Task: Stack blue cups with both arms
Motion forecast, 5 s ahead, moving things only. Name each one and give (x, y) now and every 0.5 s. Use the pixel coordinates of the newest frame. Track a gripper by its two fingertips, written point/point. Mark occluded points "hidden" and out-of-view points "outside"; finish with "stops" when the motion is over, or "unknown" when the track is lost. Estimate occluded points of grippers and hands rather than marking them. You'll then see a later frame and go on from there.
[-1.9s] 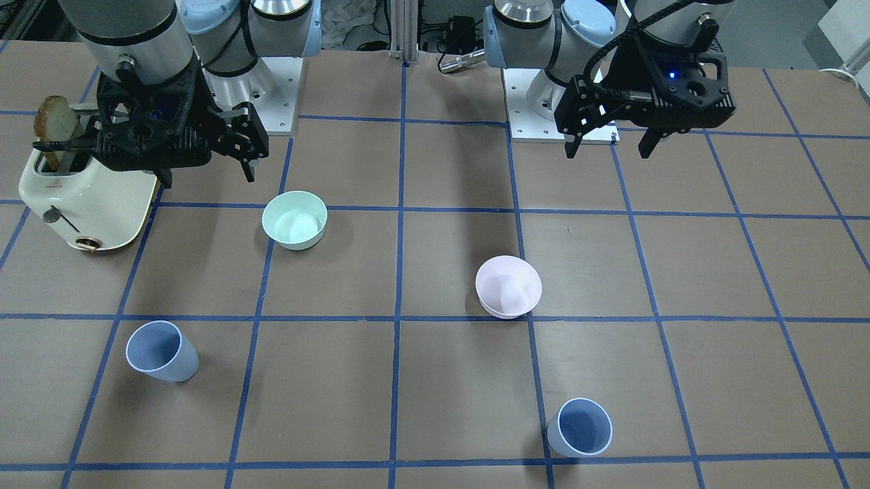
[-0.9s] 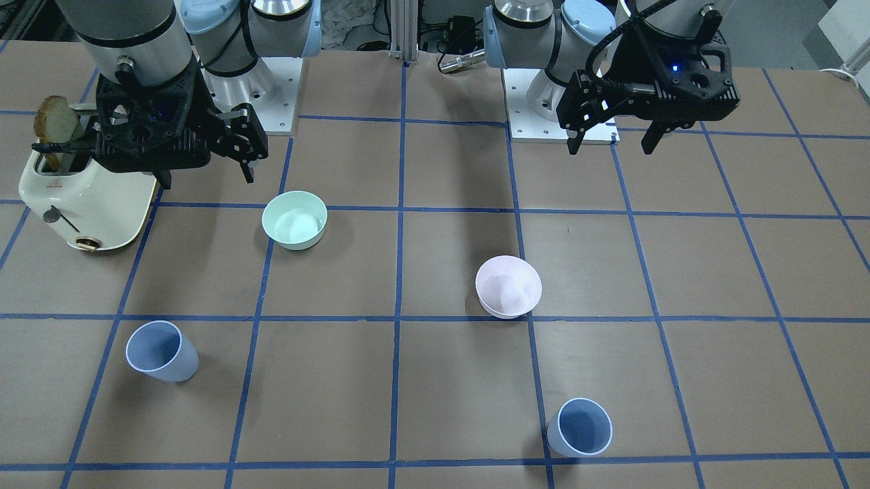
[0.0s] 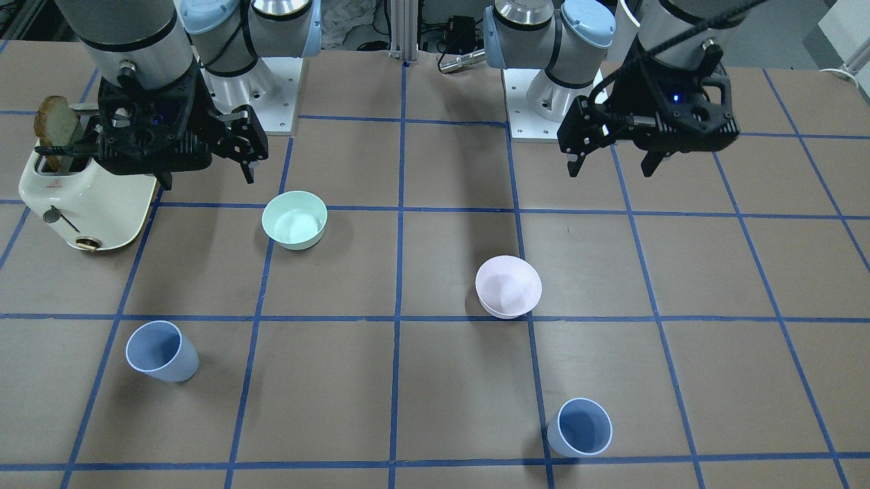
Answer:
blue cup: (579, 428) (579, 429) (578, 430) (577, 431) (576, 433) (541, 415) (452, 366) (413, 327) (408, 317) (405, 314) (401, 311)
robot's left gripper: (640, 173)/(573, 173) (630, 308)/(564, 307) (618, 407)/(555, 405) (590, 420)/(536, 417) (566, 432)/(546, 431) (527, 420)/(524, 420) (402, 355)/(399, 354) (388, 320)/(385, 319) (398, 313)/(374, 310) (478, 297)/(417, 293) (567, 232)/(499, 231)
robot's right gripper: (250, 179)/(175, 185) (249, 179)/(175, 186) (248, 180)/(174, 186) (248, 180)/(174, 186) (248, 179)/(174, 185) (248, 177)/(174, 184) (248, 177)/(174, 184) (241, 180)/(167, 186) (231, 187)/(157, 192) (195, 235)/(119, 241) (154, 311)/(82, 318)

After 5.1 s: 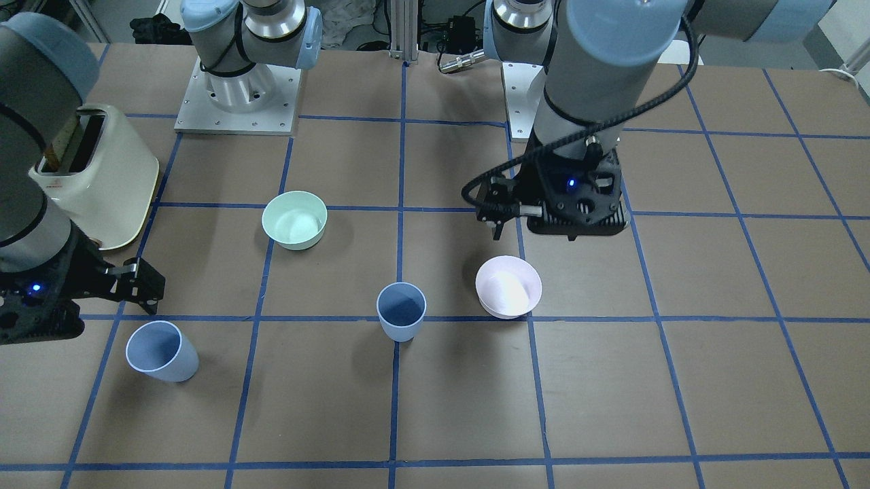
blue cup: (162, 352) (162, 352) (162, 352) (164, 351) (182, 345) (199, 339) (238, 327) (350, 297) (387, 292) (402, 294) (400, 296)
robot's left gripper: (571, 224)/(503, 222) (598, 194)/(529, 192) (603, 195)/(533, 193) stops
robot's right gripper: (151, 317)/(79, 324) (146, 350)/(79, 356) (158, 351)/(95, 358) (170, 342)/(109, 349) (160, 347)/(132, 350) (141, 347)/(138, 347) (215, 323)/(212, 323) (330, 284)/(327, 283) (374, 279)/(372, 278) (380, 282)/(377, 281) (379, 287)/(345, 283)

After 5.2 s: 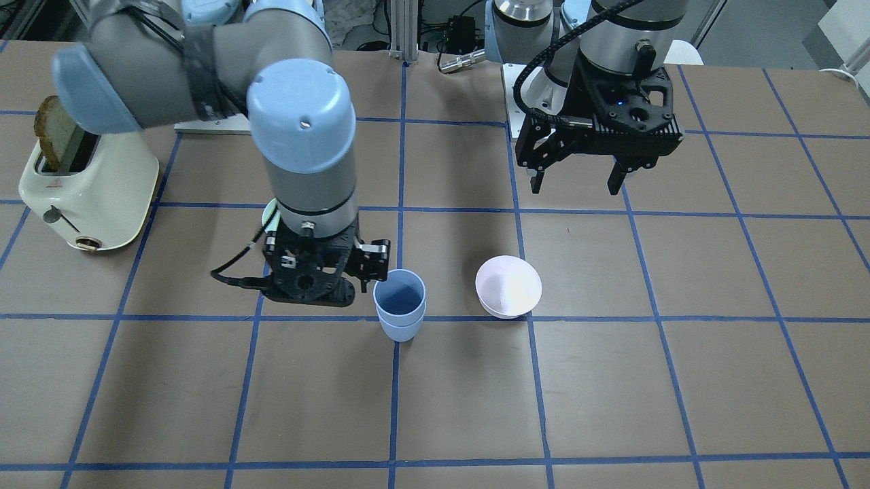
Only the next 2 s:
robot's right gripper: (347, 279)/(289, 276) (234, 216)/(155, 215) (228, 183)/(154, 185) (238, 175)/(166, 179) (239, 180)/(167, 183)

